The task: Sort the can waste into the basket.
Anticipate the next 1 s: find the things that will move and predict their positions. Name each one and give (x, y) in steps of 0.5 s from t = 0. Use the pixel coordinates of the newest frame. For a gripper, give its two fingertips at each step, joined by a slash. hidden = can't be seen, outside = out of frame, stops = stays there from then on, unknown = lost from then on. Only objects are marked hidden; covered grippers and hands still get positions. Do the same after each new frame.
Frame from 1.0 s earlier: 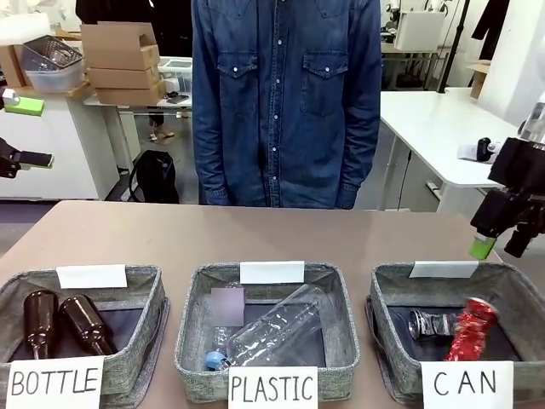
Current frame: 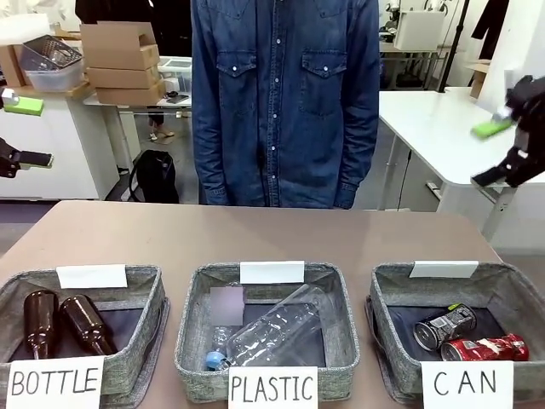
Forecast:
robot's right gripper: (478, 185)/(476, 138) (470, 160)/(484, 98) (472, 162)/(484, 101)

